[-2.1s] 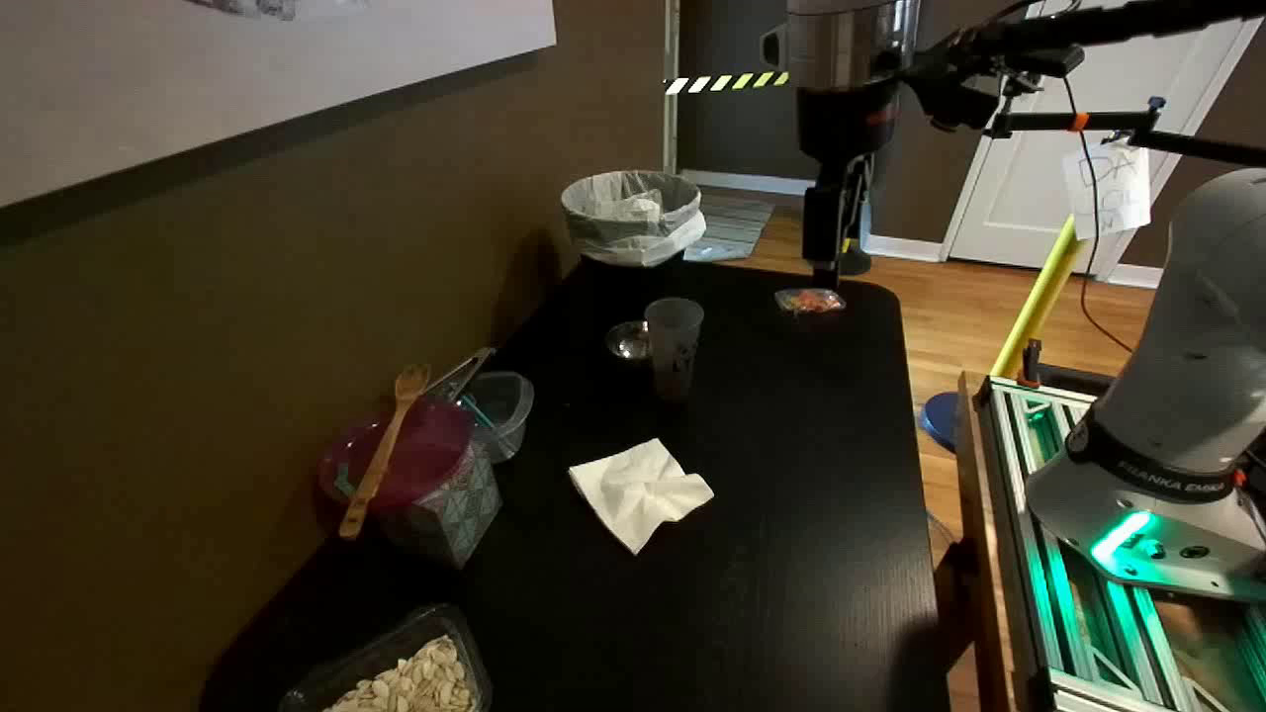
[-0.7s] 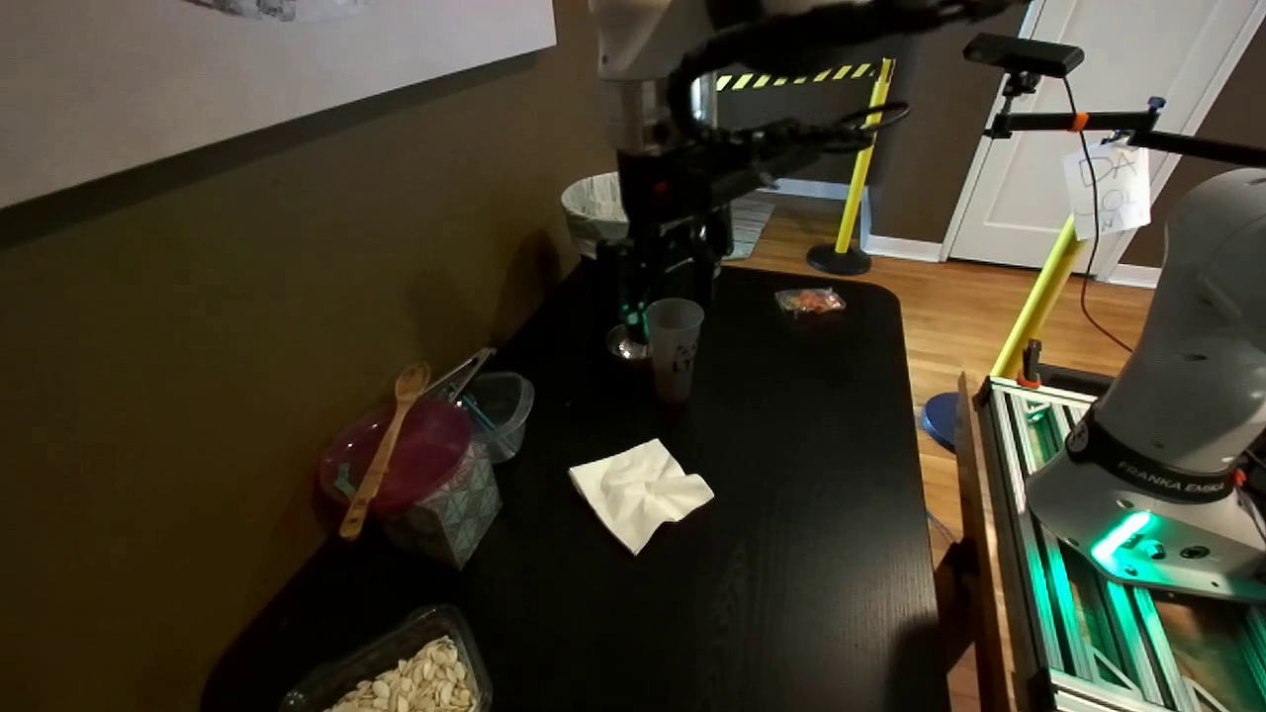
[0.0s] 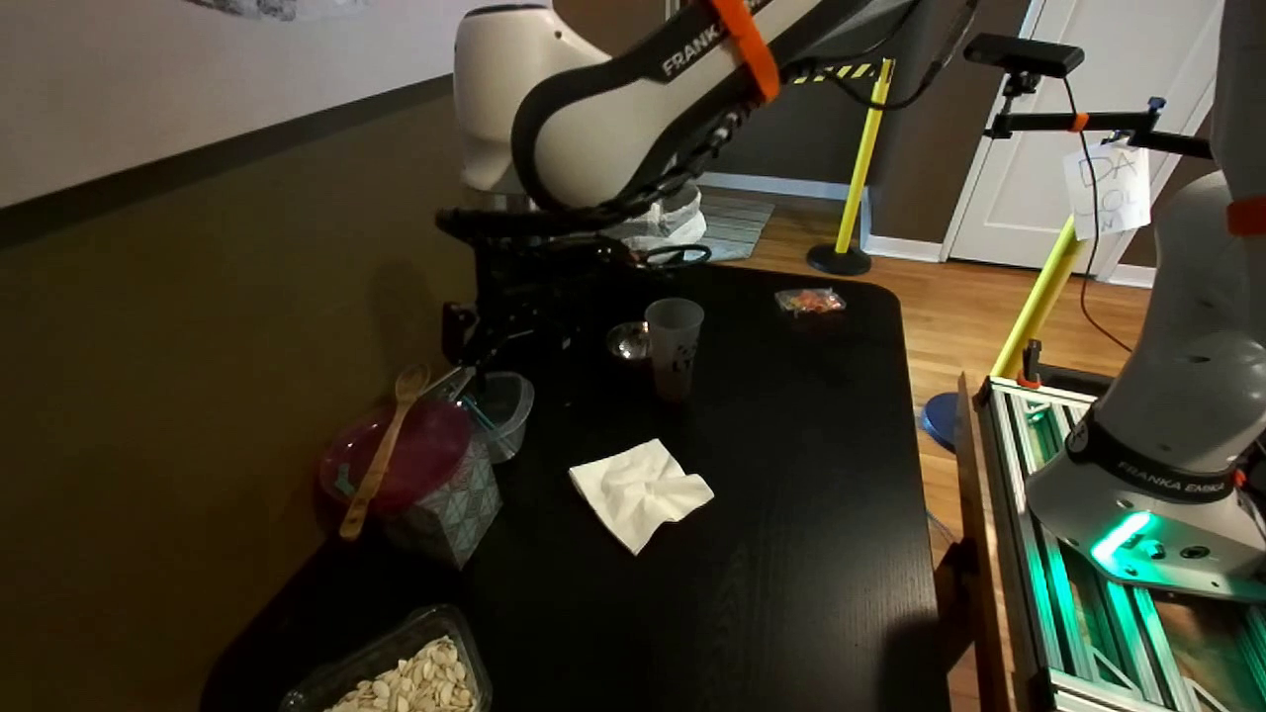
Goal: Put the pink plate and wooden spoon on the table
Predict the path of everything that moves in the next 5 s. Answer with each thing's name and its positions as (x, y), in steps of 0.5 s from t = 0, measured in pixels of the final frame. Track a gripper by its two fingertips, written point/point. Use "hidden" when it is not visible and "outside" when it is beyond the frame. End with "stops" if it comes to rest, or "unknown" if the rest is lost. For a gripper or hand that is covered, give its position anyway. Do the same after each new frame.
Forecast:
pink plate: (398, 453) (398, 453) (398, 453) (398, 453) (396, 454) (390, 456) (410, 462) (452, 472) (493, 482) (554, 497) (588, 543)
wooden spoon: (384, 449) (384, 449) (384, 449) (384, 449) (382, 450) (379, 453) (401, 459) (445, 468) (489, 476) (547, 490) (579, 536)
gripper: (553, 364)/(485, 387) (535, 378)/(467, 401) (519, 393)/(451, 410) (502, 428)/(437, 438) (483, 430)/(443, 434) (468, 434)/(457, 434) (466, 434)/(463, 435) (458, 431)/(455, 431) (533, 434)/(531, 434) (607, 449)/(605, 450) (614, 471)/(613, 472)

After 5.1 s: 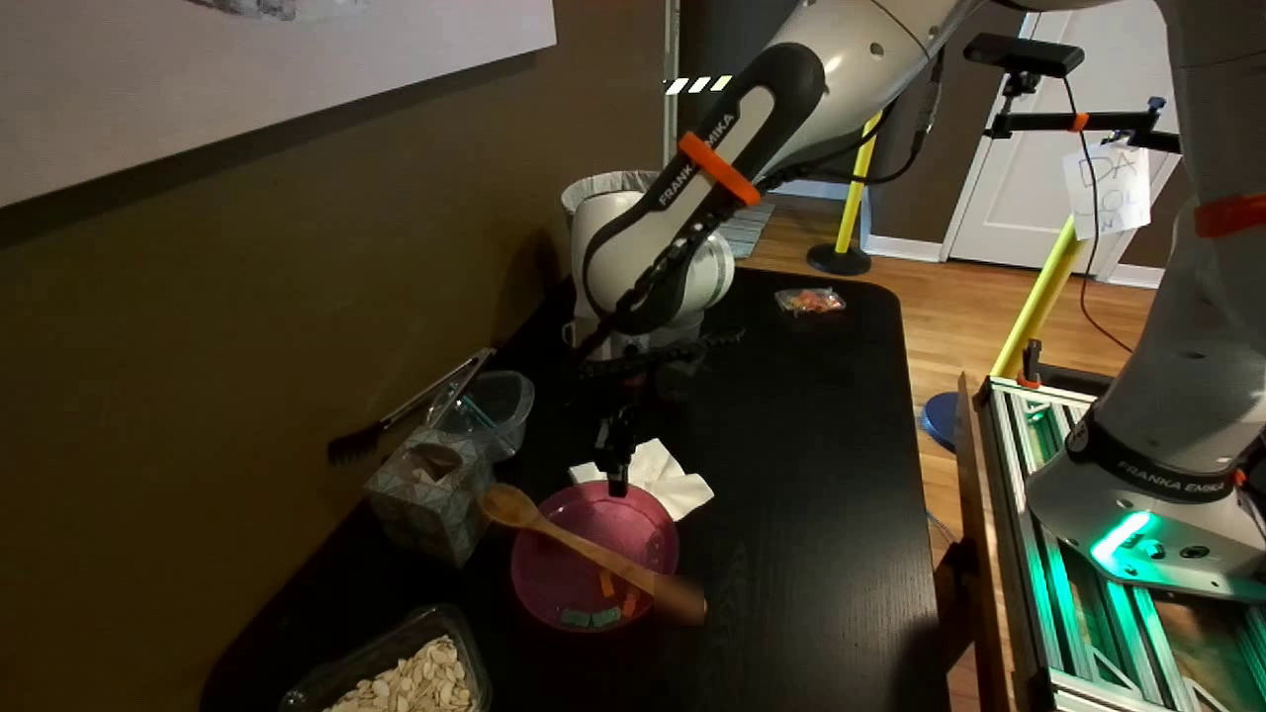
pink plate: (595, 558) (592, 581) (588, 605) (586, 621) stops
wooden spoon: (586, 550) (580, 574) (575, 599) (572, 615) stops
gripper: (621, 490)/(620, 492) (619, 531)/(619, 533) (602, 546)/(602, 547) (586, 530)/(583, 547) (609, 480)/(591, 527) (621, 486)/(604, 553) (614, 512)/(598, 582) (609, 564)/(594, 636) (602, 596)/(593, 639) (595, 595)/(585, 637) (581, 603)/(576, 620)

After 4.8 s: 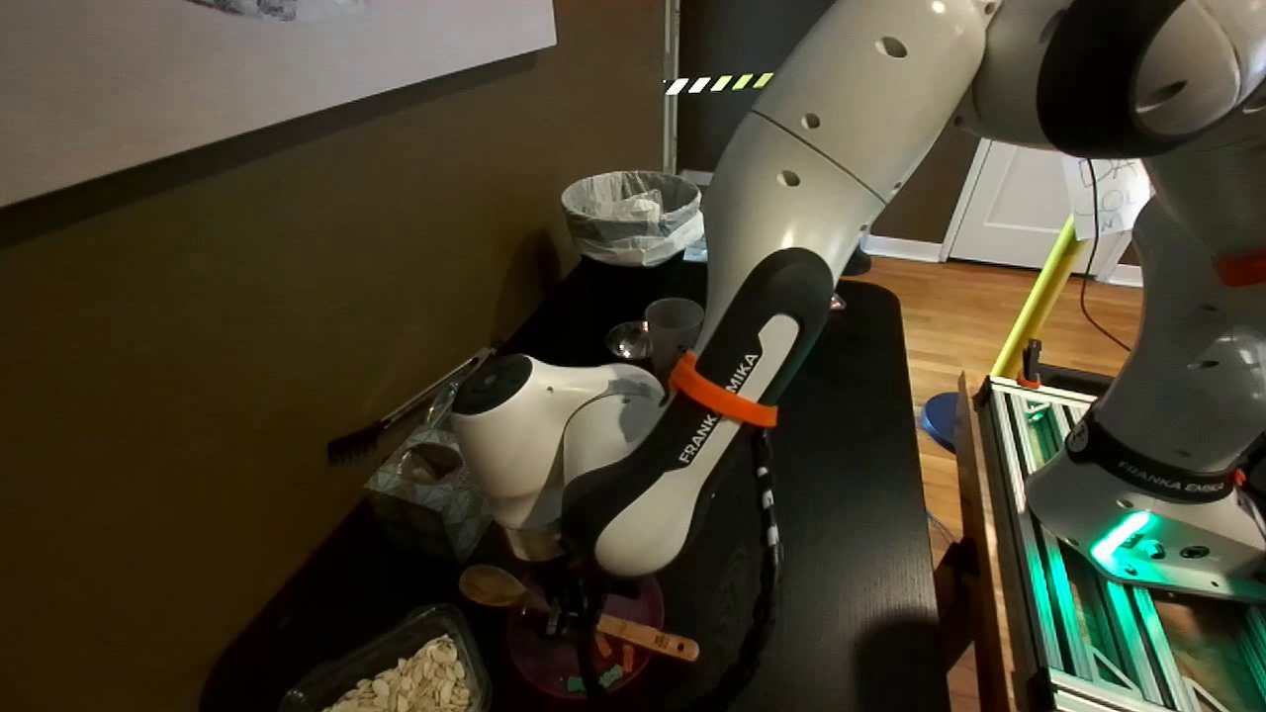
wooden spoon: (572, 615) (572, 615) (572, 616) (572, 617) (571, 616) (574, 604) (614, 570) (673, 546) (692, 542) (711, 503) (751, 459)
gripper: (593, 598)/(585, 634) (559, 586)/(559, 586) (577, 572)/(571, 595) (607, 573)/(591, 635) (600, 596)/(588, 638) (589, 608)/(584, 624) (624, 558)/(619, 573) (716, 541)/(712, 556) (711, 540)/(707, 554) (722, 503)/(714, 513) (760, 463)/(750, 467)

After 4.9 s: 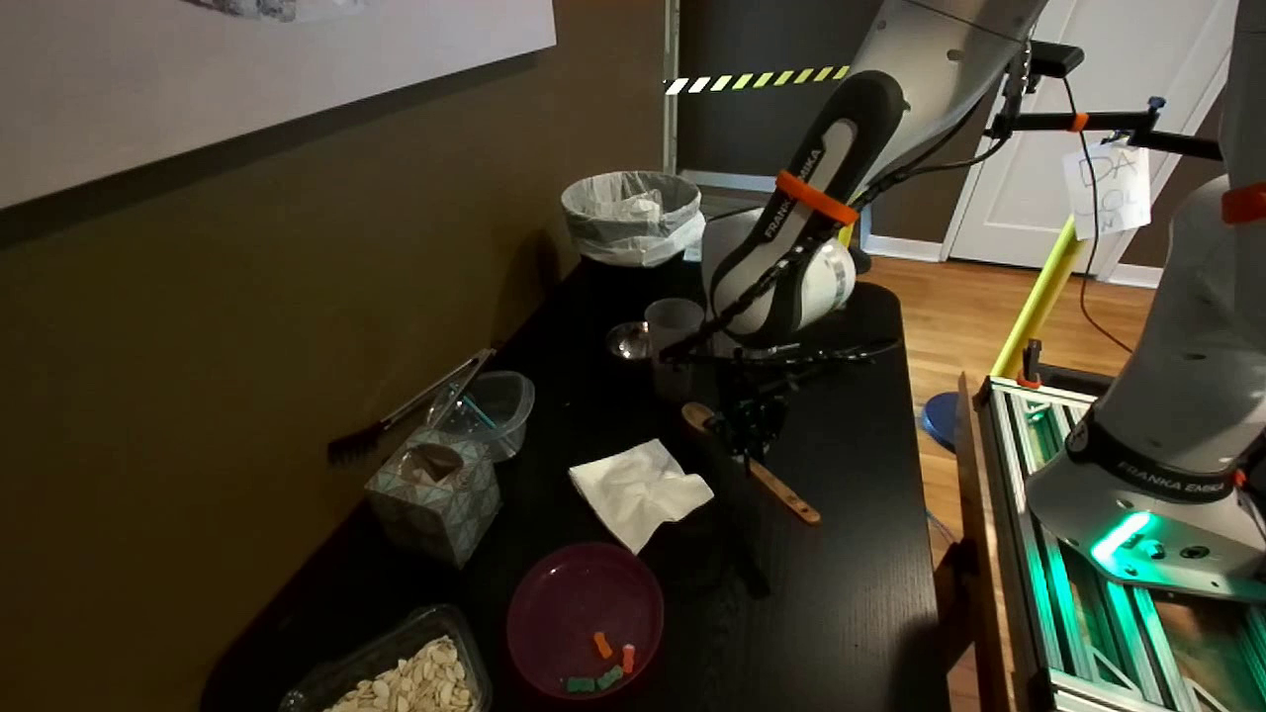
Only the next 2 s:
wooden spoon: (748, 463) (767, 432) (754, 415) stops
gripper: (757, 468)/(746, 473) (777, 437)/(765, 440) (762, 419)/(751, 422) (758, 399)/(729, 407) (783, 381)/(741, 406)

